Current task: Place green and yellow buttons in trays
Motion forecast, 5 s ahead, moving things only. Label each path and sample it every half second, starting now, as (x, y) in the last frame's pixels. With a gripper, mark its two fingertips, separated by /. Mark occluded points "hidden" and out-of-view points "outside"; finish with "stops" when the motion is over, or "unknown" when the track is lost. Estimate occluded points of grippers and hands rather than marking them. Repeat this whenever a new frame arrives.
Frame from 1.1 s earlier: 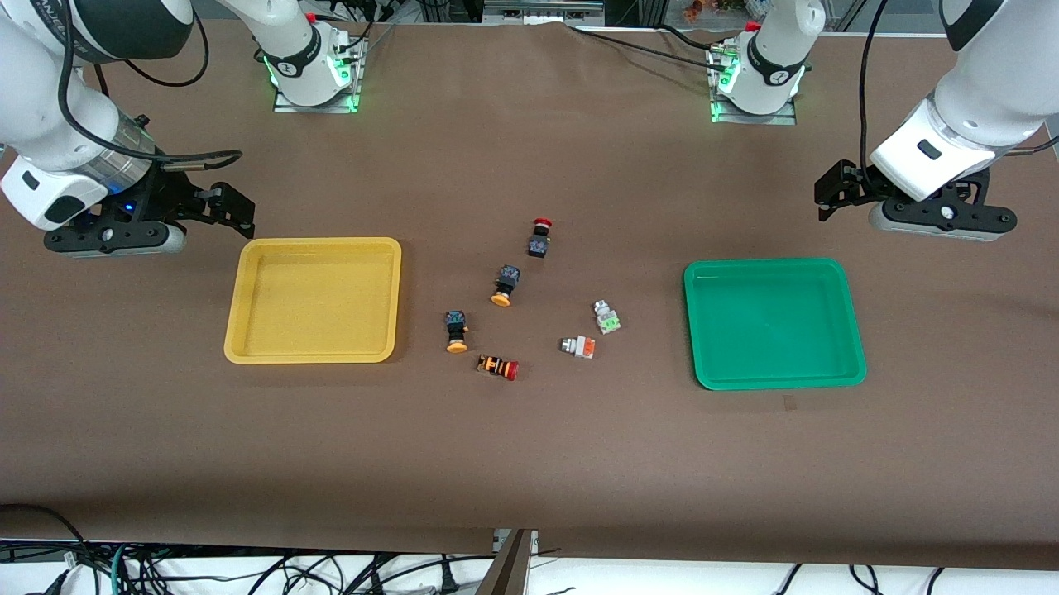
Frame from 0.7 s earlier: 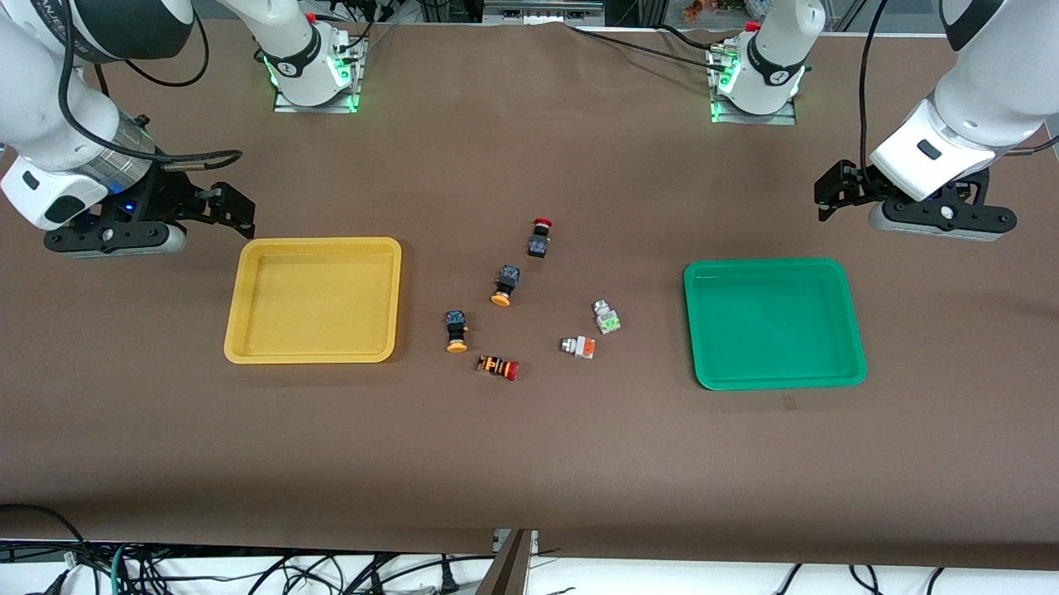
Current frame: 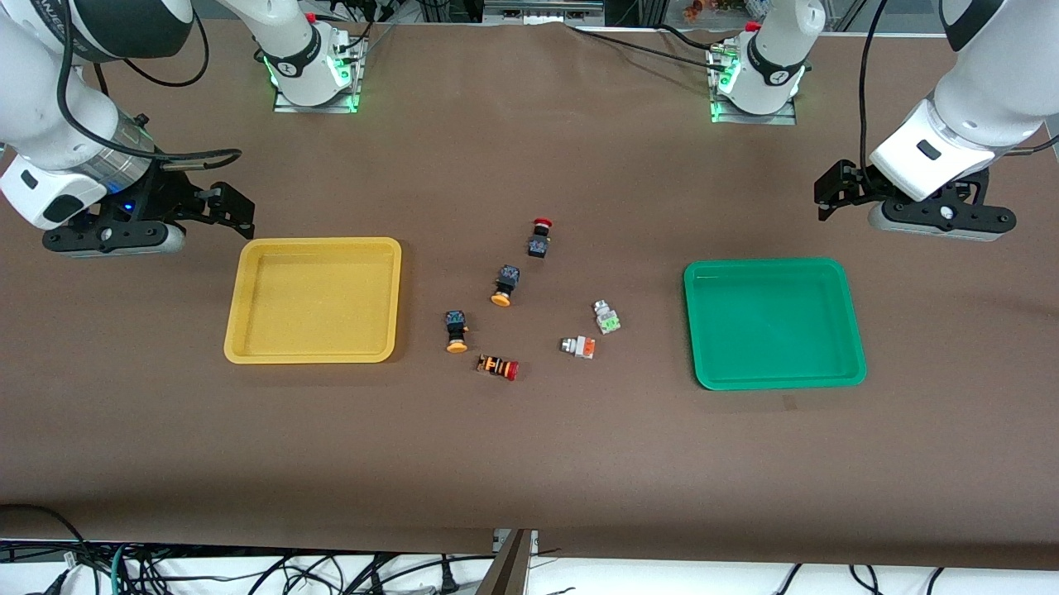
black button with yellow cap: (455, 331) (455, 331) (455, 331) (455, 331) (455, 331) (455, 331) hidden hidden (311, 302) stops
white and green button: (606, 316) (606, 316) (606, 316) (606, 316) (606, 316) hidden hidden hidden hidden (721, 327) (721, 327)
robot's left gripper: (822, 214)/(889, 222) (820, 214)/(887, 222) (777, 231)/(838, 242) (687, 309)/(740, 316) (620, 331)/(667, 328) (591, 331)/(632, 324) (591, 322)/(615, 317) (601, 320)/(620, 316) (677, 317)/(698, 317) (723, 324)/(743, 326) (705, 327)/(740, 333)
robot's right gripper: (186, 237)/(248, 234) (205, 233)/(268, 225) (277, 238)/(336, 226) (387, 282)/(437, 278) (431, 314)/(474, 313) (442, 328)/(473, 327) (437, 332)/(456, 331) (343, 317)/(363, 314) (298, 296)/(328, 292) (380, 284)/(417, 289) (474, 293)/(505, 306)

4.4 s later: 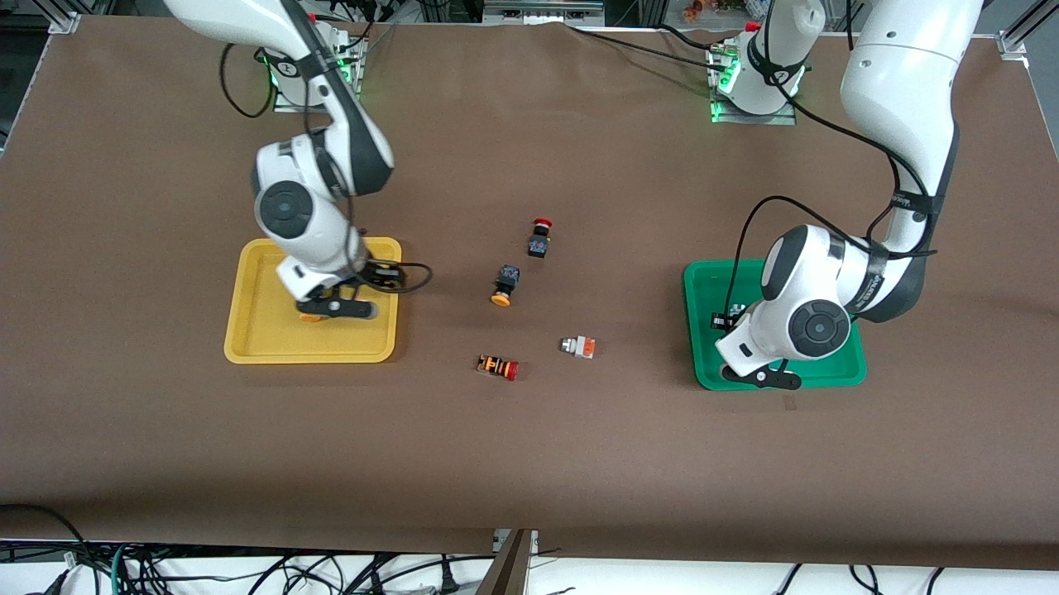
black button with yellow cap: (505, 284) (505, 284) (505, 284) (505, 284) hidden hidden (362, 291) stops
white and orange button: (577, 347) (577, 347) (577, 347) (577, 347) hidden hidden hidden hidden hidden (764, 332) (764, 332)
robot's left gripper: (725, 324)/(745, 326) (711, 325)/(741, 330) (632, 334)/(679, 346) (609, 343)/(647, 371) (586, 324)/(602, 366) (569, 327)/(576, 369) (570, 341)/(573, 358) (647, 342)/(654, 361) (736, 325)/(746, 342) (748, 316)/(770, 348) (780, 291)/(831, 316)
robot's right gripper: (360, 285)/(397, 288) (464, 292)/(496, 305) (491, 290)/(522, 303) (499, 291)/(512, 297) (411, 300)/(427, 303) (356, 301)/(375, 302) (323, 288)/(369, 291) (271, 262)/(325, 264) (214, 220)/(272, 218) (200, 206)/(260, 203) (183, 204)/(244, 197)

